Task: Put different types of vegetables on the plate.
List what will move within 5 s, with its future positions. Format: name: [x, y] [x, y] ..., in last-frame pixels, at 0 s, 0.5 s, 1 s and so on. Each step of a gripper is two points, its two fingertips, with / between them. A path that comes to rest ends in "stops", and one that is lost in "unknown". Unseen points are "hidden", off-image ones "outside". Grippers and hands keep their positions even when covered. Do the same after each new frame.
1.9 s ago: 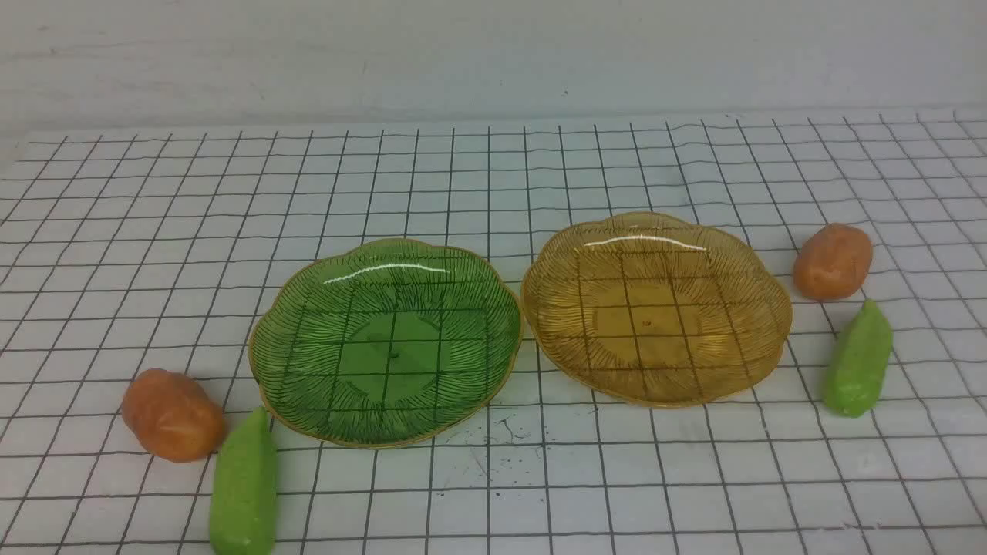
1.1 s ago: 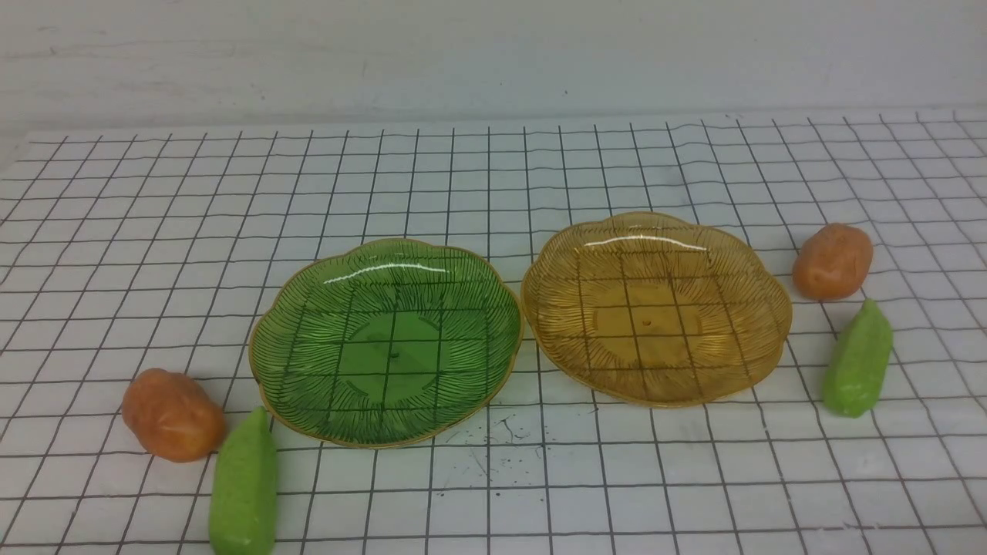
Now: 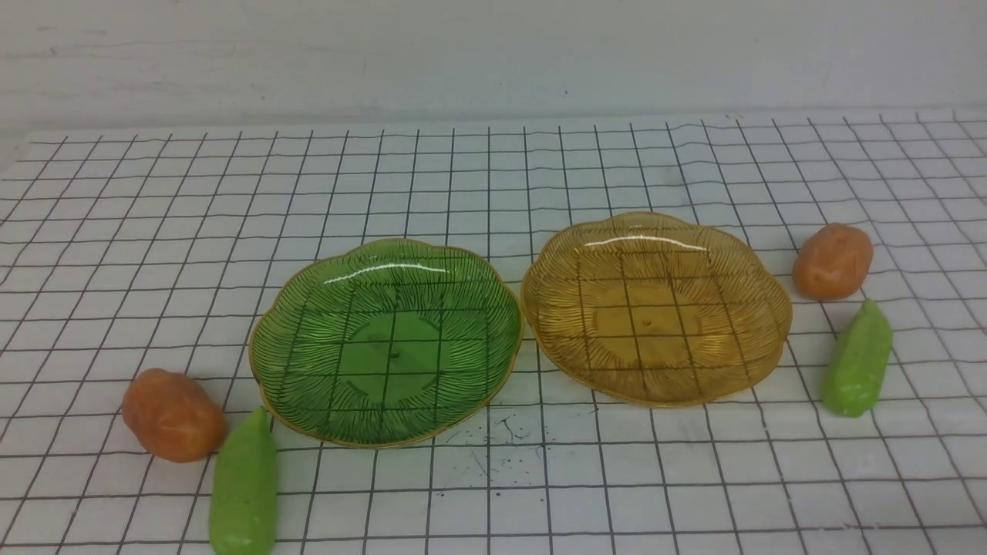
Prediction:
green gourd: [244, 489] [244, 489] [244, 489] [243, 489] [242, 491] [269, 431] [328, 289] [345, 357] stops
green gourd: [859, 361] [859, 361] [859, 361] [859, 361] [859, 361] [859, 361] [859, 361] [858, 354] [822, 265] [497, 258] [431, 332]
robot's left gripper: outside outside [197, 491]/[213, 494] [189, 489]/[275, 497] [218, 544]/[268, 542] [243, 464]/[293, 466] [312, 310]/[354, 316] [321, 318]/[388, 328] [243, 310]/[248, 310] [101, 392]/[101, 392] [100, 407]/[115, 403]
robot's right gripper: outside outside outside outside outside [984, 280]/[984, 280] [895, 343]/[924, 351] [827, 364]/[903, 390] [790, 252]/[829, 269] [452, 255]/[491, 259] [412, 304]/[471, 305]

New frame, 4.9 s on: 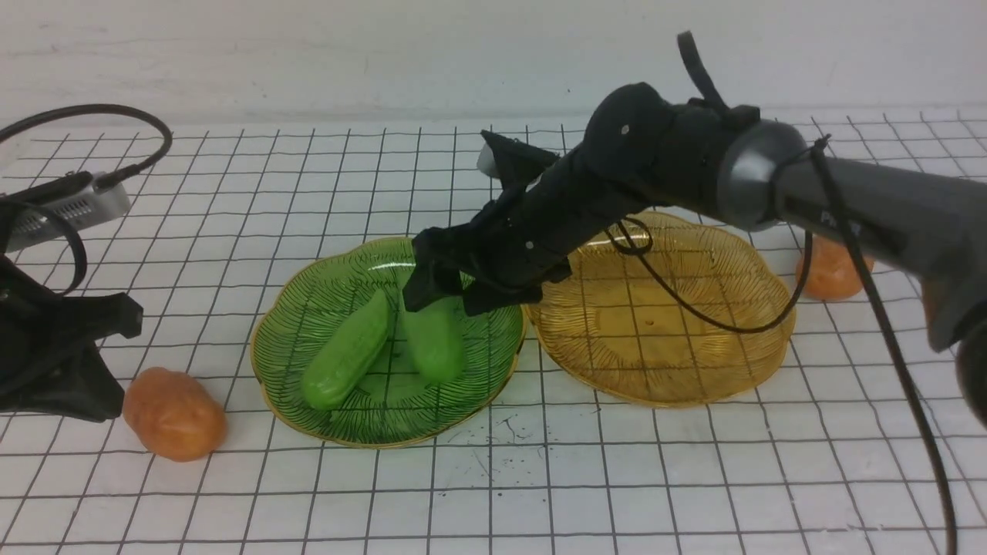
green gourd: [432, 325] [427, 351] [429, 348] [436, 346] [444, 344] stops
brown potato: [173, 415] [173, 415] [173, 415] [203, 312] [233, 210] [484, 220] [605, 281] [623, 319] [627, 332] stops
brown potato: [834, 261] [834, 261] [834, 261] [834, 261] [834, 261] [834, 261] [834, 261] [834, 261] [829, 255] [809, 175] [747, 221]
robot's left gripper: [110, 405]/[112, 404] [43, 372]/[129, 348] [97, 408]/[179, 364] [137, 434]/[204, 393] [156, 237]/[216, 212] [525, 190]/[582, 187] [584, 276]/[644, 276] [593, 260]/[660, 262] [553, 250]/[613, 262] [500, 259]/[540, 267] [426, 125]/[426, 125]
robot's right gripper: [407, 296]/[458, 300] [471, 210]/[527, 210] [547, 101]/[606, 106] [577, 109]/[636, 104] [764, 80]/[829, 81] [809, 167]/[868, 181] [818, 179]/[882, 195] [826, 234]/[890, 254] [799, 247]/[856, 274] [804, 179]/[854, 199] [703, 259]/[758, 263]

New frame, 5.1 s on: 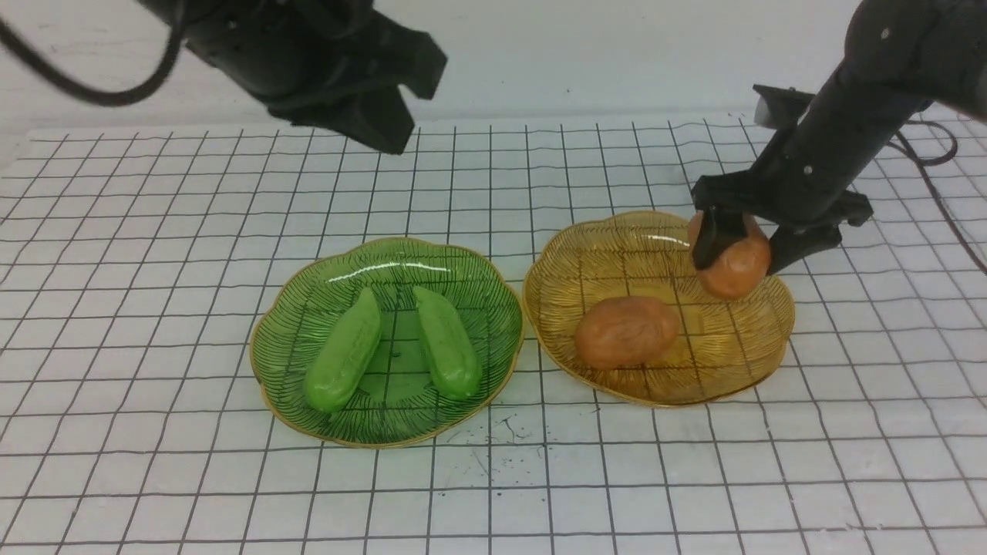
brown potato: [729, 253] [719, 310] [728, 302] [720, 299] [708, 282] [709, 287] [708, 282] [717, 288] stops
robot's left gripper: [401, 136]/[401, 136] [255, 266]/[255, 266] [144, 246]/[144, 246] [141, 170]/[141, 170] [42, 133]/[42, 133] outside [51, 373]/[51, 373] [31, 490]/[31, 490] outside stops
robot's right gripper: [702, 261]/[756, 265] [700, 241]/[766, 247] outside outside outside outside outside stops

